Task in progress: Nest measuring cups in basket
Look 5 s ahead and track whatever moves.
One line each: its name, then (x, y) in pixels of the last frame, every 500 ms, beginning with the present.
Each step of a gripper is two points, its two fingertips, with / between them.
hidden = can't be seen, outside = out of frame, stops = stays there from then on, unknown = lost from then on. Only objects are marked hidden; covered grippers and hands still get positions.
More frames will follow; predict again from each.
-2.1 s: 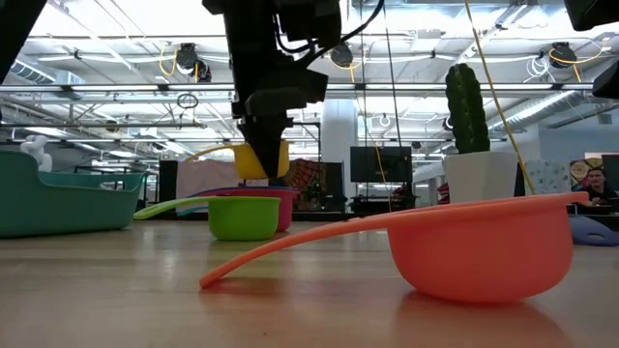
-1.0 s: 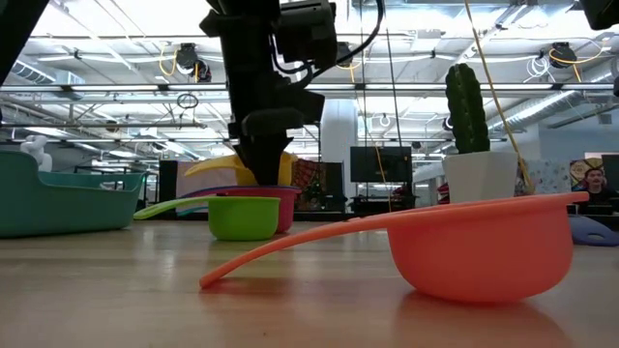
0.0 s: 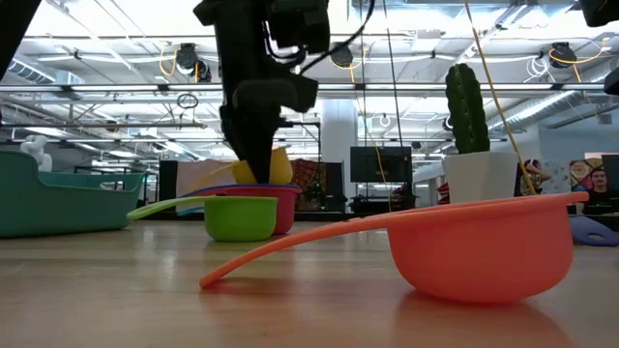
yellow measuring cup: (255, 169) (253, 196) stops
green measuring cup: (230, 217) (230, 217) (230, 217) (230, 217) (230, 217) (228, 217) (235, 184) (247, 129) (251, 119) (251, 138) (251, 157)
robot's left gripper: (261, 184)/(265, 183) (261, 169)/(263, 168) (256, 166)/(258, 165) (237, 163)/(240, 161) (238, 175)/(252, 165) (227, 226)/(239, 230) (209, 210)/(209, 210) (243, 107)/(242, 107) (226, 160)/(225, 160) (238, 163)/(237, 163) (243, 162)/(236, 163)

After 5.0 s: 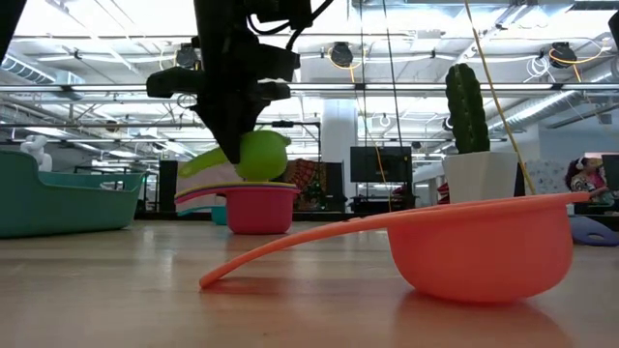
green measuring cup: (251, 157) (252, 195) stops
teal measuring cup: (221, 215) (221, 215) (221, 215) (221, 215) (221, 215) (217, 215) (225, 198) (236, 175) (245, 150) (247, 165) (250, 181)
robot's left gripper: (243, 162)/(236, 163) (249, 160)/(234, 164) (243, 149)/(236, 154) (240, 163)/(235, 164) (219, 200)/(215, 204) (217, 214)/(213, 217) (217, 207)/(217, 207) (252, 154)/(252, 154) (250, 151)/(250, 151) (257, 157)/(253, 158) (287, 103)/(281, 93)

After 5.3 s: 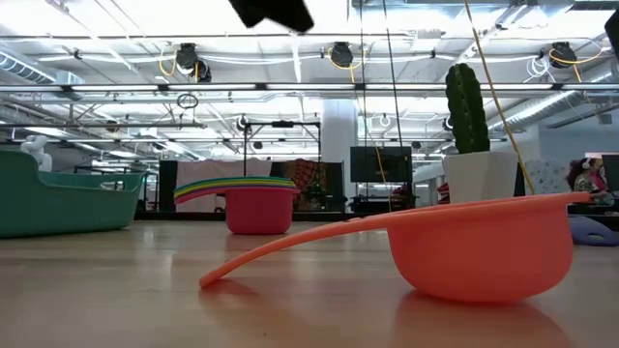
orange measuring cup: (461, 246) (461, 246) (461, 246) (452, 246) (407, 241) (361, 236) (322, 202) (284, 162) (261, 144) (256, 169) (251, 187)
robot's left gripper: (304, 17)/outside (339, 112)/(329, 75) (386, 74)/(380, 4) (437, 168)/(450, 162) (438, 224)/(449, 241) (396, 248)/(396, 265) (279, 226)/(278, 228) (278, 139)/(277, 139) (269, 158)/(269, 159) (261, 167)/(256, 170) (260, 165)/(253, 170)
robot's right gripper: outside outside outside outside (588, 146)/(578, 145) (569, 154)/(554, 151) (560, 153)/(548, 150) (555, 160)/(544, 157) (610, 216)/(593, 211) (615, 212)/(595, 207) (588, 208)/(576, 199)

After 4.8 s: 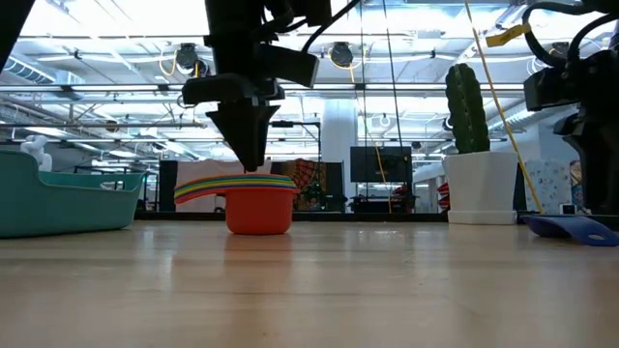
purple measuring cup: (567, 228) (567, 228) (567, 228) (567, 228) (567, 228) (558, 222) (538, 229) (534, 229) (524, 228) (465, 228) (461, 223)
robot's left gripper: (260, 166)/(252, 171) (270, 158)/(264, 162) (281, 40)/(278, 30) outside outside outside outside outside outside outside outside
robot's right gripper: (613, 212)/(592, 207) (575, 209)/(569, 201) (569, 210)/(569, 204) (582, 210)/(554, 204) (615, 224)/(582, 216) (594, 229)/(567, 222) (530, 206)/(516, 206) (500, 195)/(496, 197) (514, 227)/(511, 227) (447, 207)/(447, 207) (415, 135)/(415, 135)

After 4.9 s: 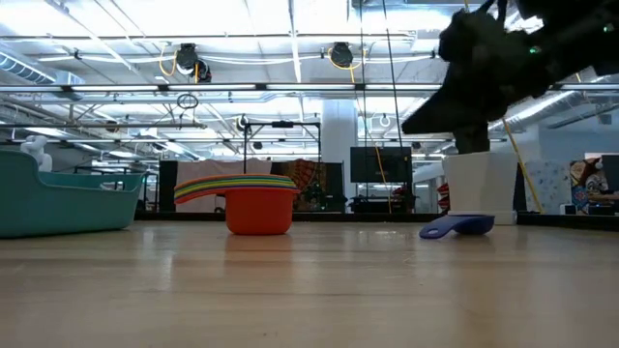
purple measuring cup: (460, 224) (464, 218) (467, 216) (454, 213) (391, 164) (279, 122) (250, 131) (240, 155) (265, 182) stops
robot's right gripper: (403, 129)/(403, 129) (478, 189)/(469, 186) (501, 233)/(477, 221) (489, 228)/(486, 226) (379, 135)/(379, 135) (272, 110)/(272, 110) (261, 138)/(261, 138) (243, 137)/(245, 138) (245, 140)/(253, 142) (276, 162)/(280, 162) (322, 185)/(322, 186)

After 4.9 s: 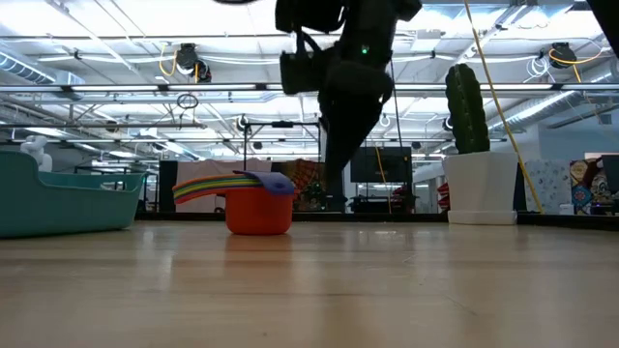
purple measuring cup: (265, 182) (265, 182) (251, 180) (251, 180) (251, 181) (251, 181) (251, 181) (250, 178) (249, 174) (248, 171) (251, 179)
robot's left gripper: outside outside outside outside (161, 35)/(152, 36) (209, 121)/(199, 127) (236, 138)/(217, 150) (234, 156)/(213, 160) (235, 194)/(209, 200) (232, 191)/(204, 199) (248, 167)/(223, 178)
robot's right gripper: (328, 181)/(327, 181) (339, 223)/(340, 219) (259, 155)/(264, 161) (302, 183)/(308, 179) (381, 197)/(380, 187) (495, 205)/(491, 198) (552, 213)/(546, 216) (553, 194)/(544, 203) (555, 188)/(545, 200) (561, 187)/(550, 199) (561, 187)/(549, 198)

